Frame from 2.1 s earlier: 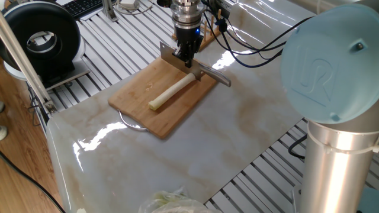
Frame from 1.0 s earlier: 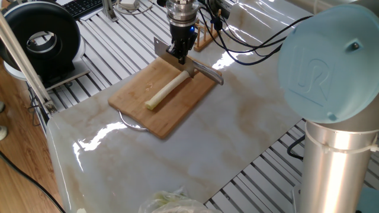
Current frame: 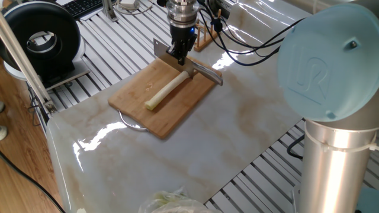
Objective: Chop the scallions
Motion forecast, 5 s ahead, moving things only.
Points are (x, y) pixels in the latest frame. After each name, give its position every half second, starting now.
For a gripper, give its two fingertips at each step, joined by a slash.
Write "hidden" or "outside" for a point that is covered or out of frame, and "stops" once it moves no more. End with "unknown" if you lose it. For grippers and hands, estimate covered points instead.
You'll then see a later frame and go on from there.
gripper: (182, 65)/(182, 64) (181, 64)/(181, 63) (178, 65)/(178, 65) (179, 64)/(179, 64) (180, 66)/(180, 66) (184, 65)/(184, 65) (186, 64)/(186, 64) (184, 64)/(184, 63) (184, 62)/(184, 61) (179, 62)/(179, 62) (174, 64)/(174, 64)

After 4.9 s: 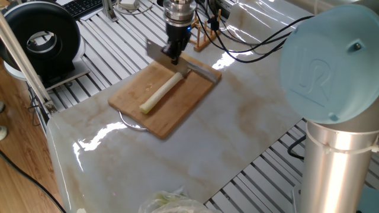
steel cleaver: (177, 63) (175, 64) (175, 65) (182, 65) (188, 64) (190, 58) (186, 54) (183, 53) (180, 55) (180, 61) (181, 67)
gripper: (175, 64)/(175, 64) (172, 66)/(172, 66) (178, 67)/(178, 66) (186, 67)/(186, 67) (190, 63)/(190, 63) (186, 58)/(187, 58) (182, 54)/(182, 54) (179, 54)/(179, 53) (178, 57)/(178, 57) (177, 63)/(178, 63) (178, 69)/(178, 69)

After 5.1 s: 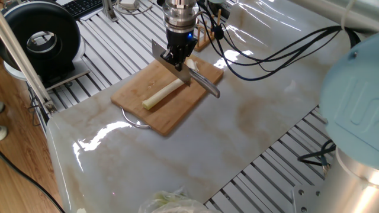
steel cleaver: (181, 69) (182, 70) (182, 72) (178, 74) (166, 79) (156, 88) (151, 98) (151, 106) (153, 111) stops
gripper: (178, 70)/(178, 69) (179, 72)/(180, 72) (179, 73)/(179, 73) (176, 74)/(177, 74) (164, 79)/(164, 79) (153, 89)/(154, 88) (148, 99)/(149, 99) (146, 107)/(147, 107) (151, 111)/(151, 110) (153, 111)/(153, 110) (154, 109)/(154, 109)

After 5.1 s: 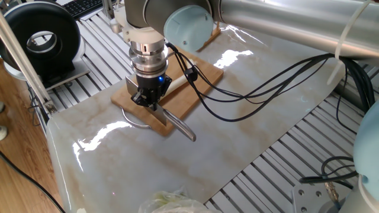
steel cleaver: (155, 108) (157, 108) (159, 107) (160, 107) (161, 106) (163, 105) (164, 104) (165, 103) (165, 98) (165, 87) (182, 66)
gripper: (155, 109)/(155, 109) (156, 109)/(157, 108) (158, 109)/(158, 109) (160, 109)/(160, 109) (161, 108)/(162, 107) (162, 106)/(162, 106) (163, 104)/(164, 104) (164, 104)/(164, 103) (163, 103)/(163, 103) (163, 88)/(163, 87) (180, 65)/(181, 65)

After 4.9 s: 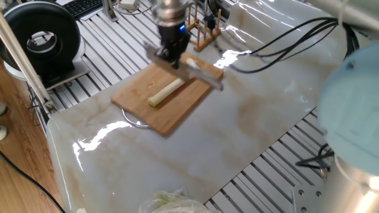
steel cleaver: (179, 67) (192, 62) (192, 63) (191, 67) (191, 68) (191, 70) (190, 70) (190, 71) stops
gripper: (176, 68)/(177, 68) (190, 64)/(190, 63) (189, 65)/(189, 65) (187, 68)/(188, 68) (188, 69)/(188, 69) (187, 71)/(188, 70) (187, 72)/(187, 71) stops

